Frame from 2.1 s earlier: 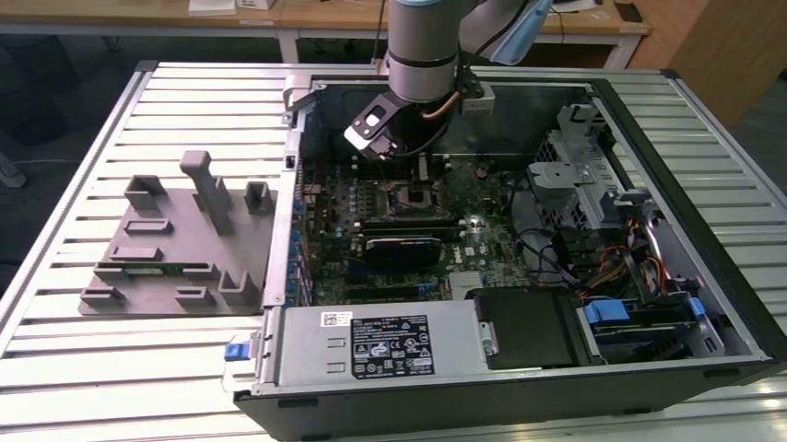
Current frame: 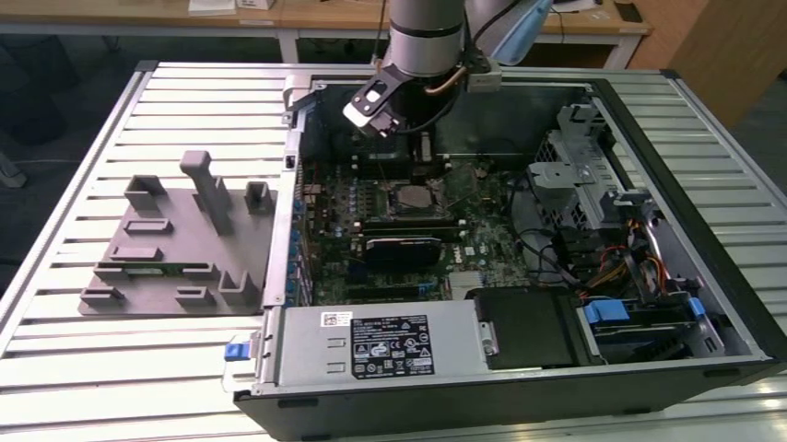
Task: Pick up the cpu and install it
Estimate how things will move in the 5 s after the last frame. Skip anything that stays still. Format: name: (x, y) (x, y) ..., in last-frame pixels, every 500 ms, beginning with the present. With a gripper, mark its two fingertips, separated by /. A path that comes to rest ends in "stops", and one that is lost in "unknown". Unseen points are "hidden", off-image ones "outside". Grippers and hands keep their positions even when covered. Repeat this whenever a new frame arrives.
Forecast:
gripper: (414, 189)/(414, 188) (415, 184)/(415, 184) (416, 181)/(416, 181) (416, 180)/(416, 180) (417, 180)/(417, 179) (417, 180)/(417, 179) (417, 177)/(417, 177) (418, 173)/(418, 173) (418, 173)/(418, 172) (423, 173)/(423, 172) (432, 173)/(432, 172)

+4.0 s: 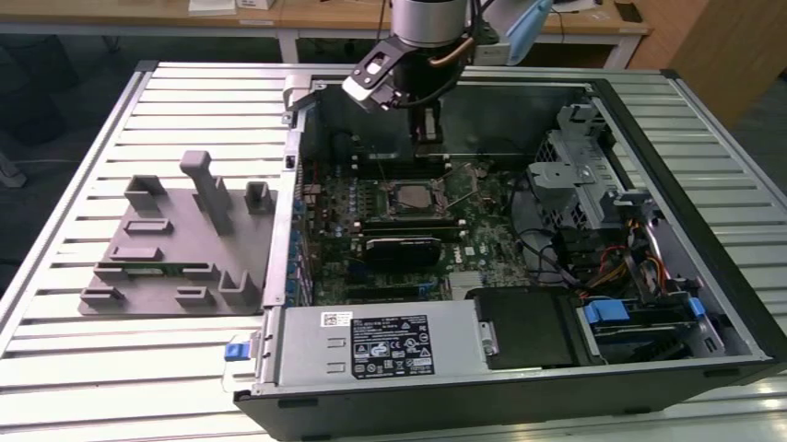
gripper: (418, 173)/(418, 172) (423, 173)/(423, 172) (432, 173)/(432, 172) (439, 173)/(439, 172) (446, 173)/(446, 172) (456, 173)/(456, 173) (465, 174)/(465, 173) (472, 174)/(472, 174) (478, 175)/(478, 175) (483, 176)/(483, 176) (485, 179)/(485, 179)

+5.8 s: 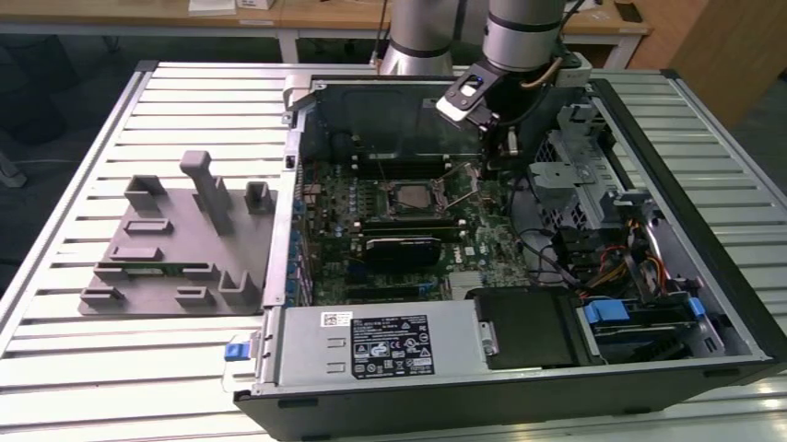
metal CPU socket lever: (461, 195) (461, 195) (461, 195) (460, 194) (457, 192) (453, 192) (449, 191) (445, 190) (441, 189) (438, 190) (434, 192)
gripper: (485, 184)/(484, 184) (484, 185)/(484, 184) (481, 185)/(481, 185) (475, 185)/(475, 185) (468, 185)/(468, 185) (459, 185)/(459, 184) (448, 184)/(448, 184) (441, 185)/(441, 184) (441, 185)/(441, 184) (433, 186)/(433, 185) (432, 186)/(432, 186)

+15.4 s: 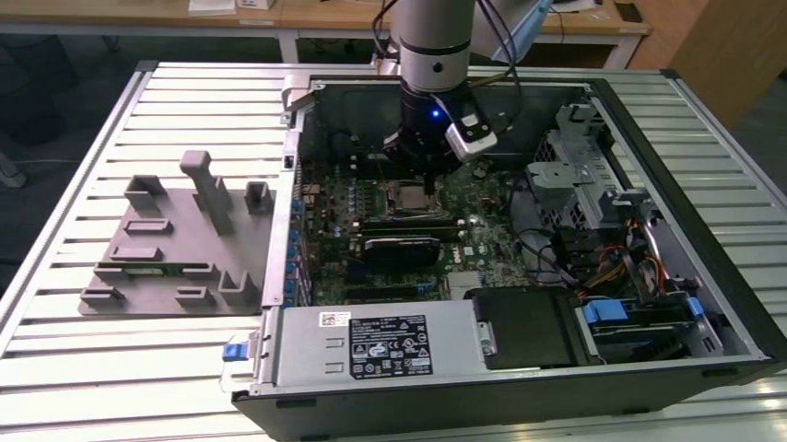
gripper: (426, 196)/(425, 196) (420, 196)/(419, 196) (414, 197)/(413, 197) (410, 197)/(409, 197) (408, 197)/(408, 197) (403, 198)/(402, 198) (401, 198)/(401, 198) (399, 199)/(399, 199) (395, 201)/(395, 201) stops

